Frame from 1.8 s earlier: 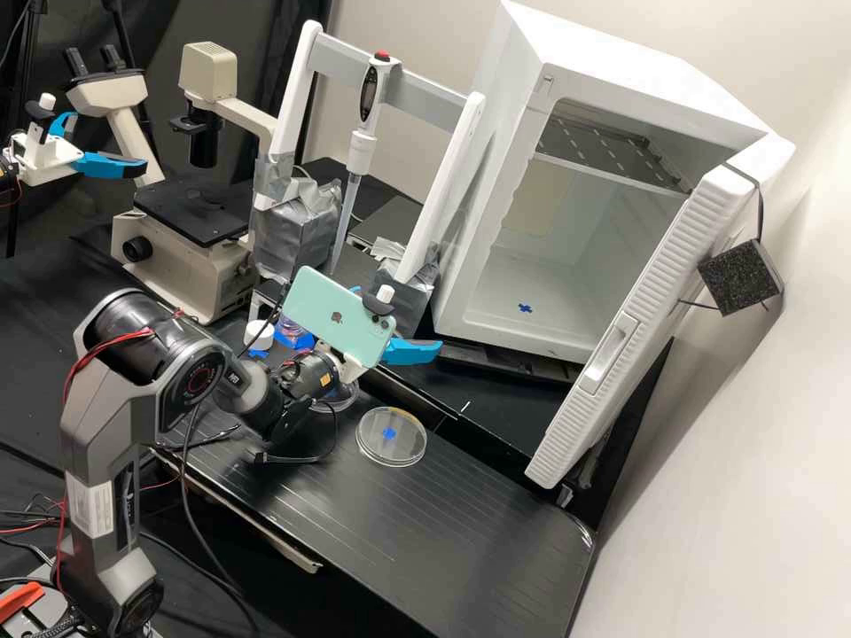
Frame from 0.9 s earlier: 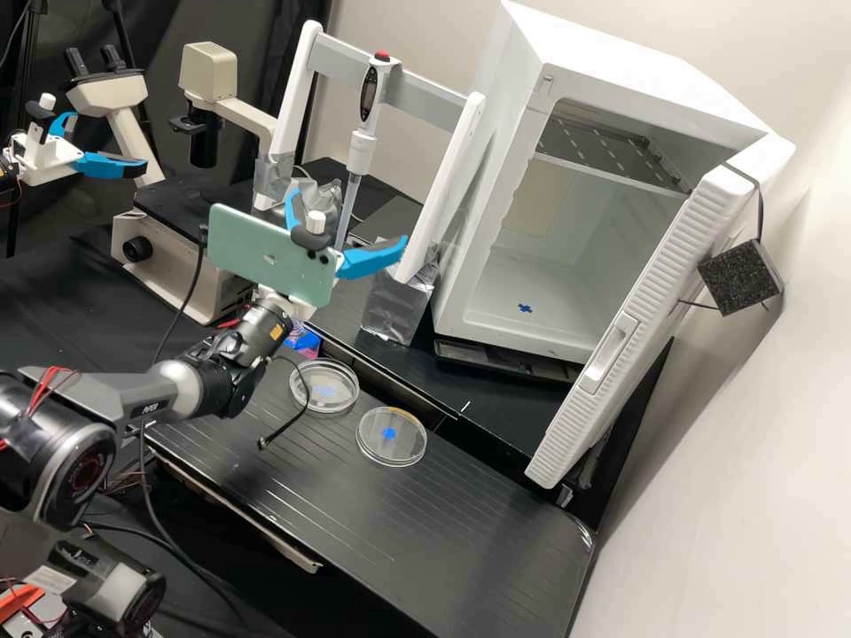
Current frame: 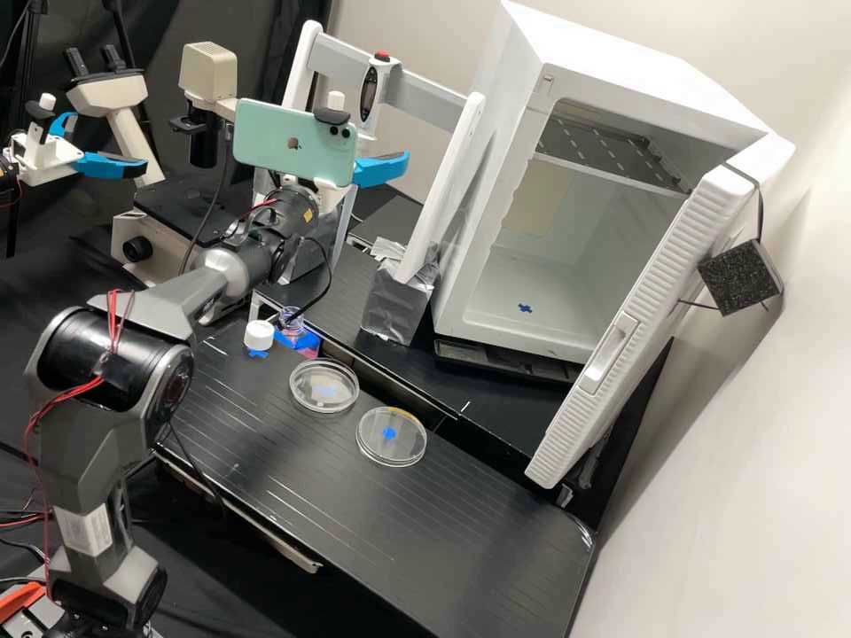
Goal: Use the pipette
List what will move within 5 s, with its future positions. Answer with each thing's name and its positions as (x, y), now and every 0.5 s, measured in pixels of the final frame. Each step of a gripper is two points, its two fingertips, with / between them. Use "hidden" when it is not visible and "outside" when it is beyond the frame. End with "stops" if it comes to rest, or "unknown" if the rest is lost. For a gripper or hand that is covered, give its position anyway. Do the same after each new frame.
robot's right gripper: (405, 161)/(309, 131) (390, 142)/(365, 134) (389, 142)/(365, 134) (384, 141)/(359, 134) (382, 140)/(357, 132) (381, 143)/(356, 136) (380, 143)/(355, 135) (379, 142)/(354, 134) (383, 134)/(358, 125) (394, 134)/(370, 124) (393, 140)/(368, 129)

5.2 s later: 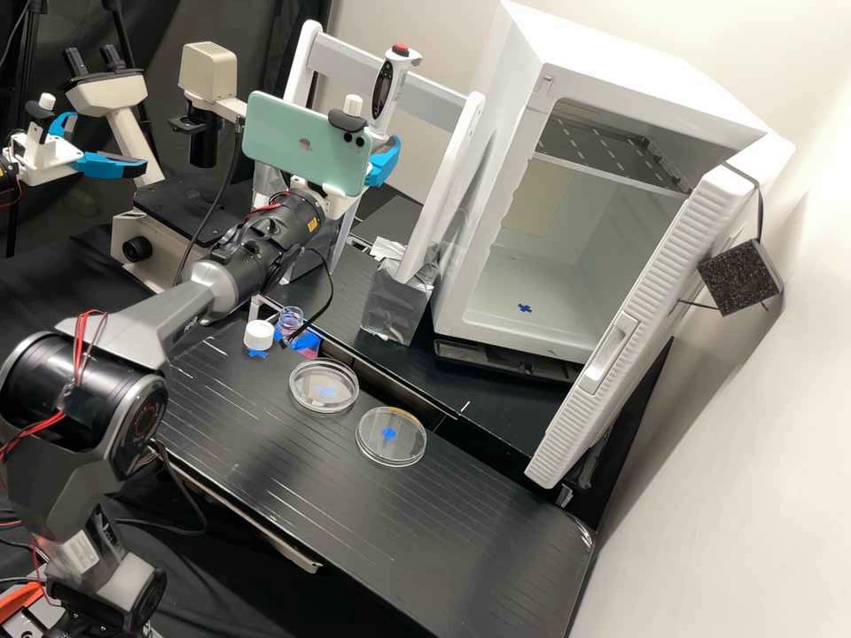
white pipette with red button: (370, 148) (344, 161) (337, 181) (330, 195) (323, 205) (310, 223) (300, 246) (301, 251) (307, 242) (314, 232) (329, 221)
robot's right gripper: (393, 143)/(367, 131) (367, 156)/(341, 144) (356, 176)/(331, 164) (352, 187)/(327, 175) (349, 203)/(324, 191) (331, 204)/(307, 193) (319, 242)/(296, 232) (319, 248)/(295, 239) (325, 236)/(301, 226) (338, 218)/(313, 206) (356, 215)/(332, 199)

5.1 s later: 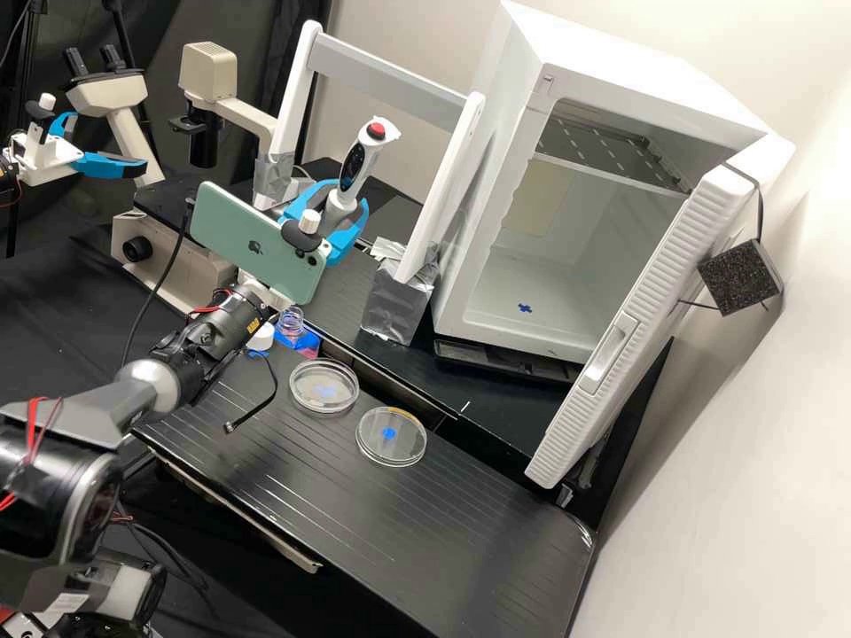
white pipette with red button: (332, 219) (351, 239) (392, 294) (389, 309) (378, 306) (370, 295) (352, 244) (320, 143) (313, 107) (317, 119) (320, 130)
robot's right gripper: (359, 211)/(334, 193) (372, 215)/(345, 196) (437, 302)/(413, 276) (423, 307)/(398, 281) (409, 303)/(385, 278) (403, 300)/(378, 276) (384, 241)/(355, 225) (328, 126)/(295, 119) (367, 106)/(339, 97) (389, 105)/(363, 94) (335, 125)/(308, 117)

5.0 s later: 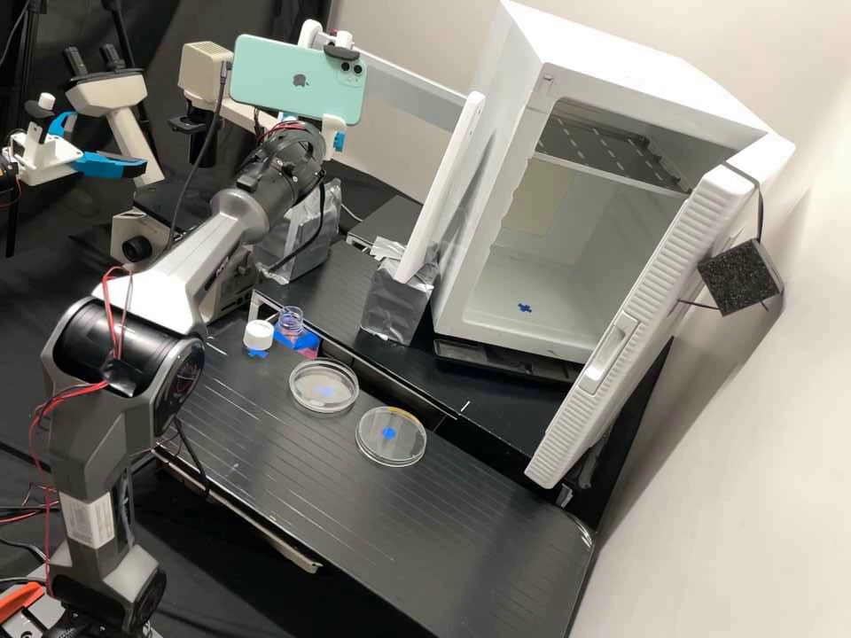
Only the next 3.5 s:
white pipette with red button: (320, 130) (328, 100) (339, 95) (348, 119) (347, 130) (351, 136) (355, 141) (358, 148)
robot's right gripper: (335, 125)/(308, 117) (356, 79)/(326, 70) (367, 97)/(339, 89) (369, 108)/(342, 100) (366, 122)/(340, 113) (369, 129)/(343, 120) (404, 148)/(306, 116) (416, 152)/(320, 118)

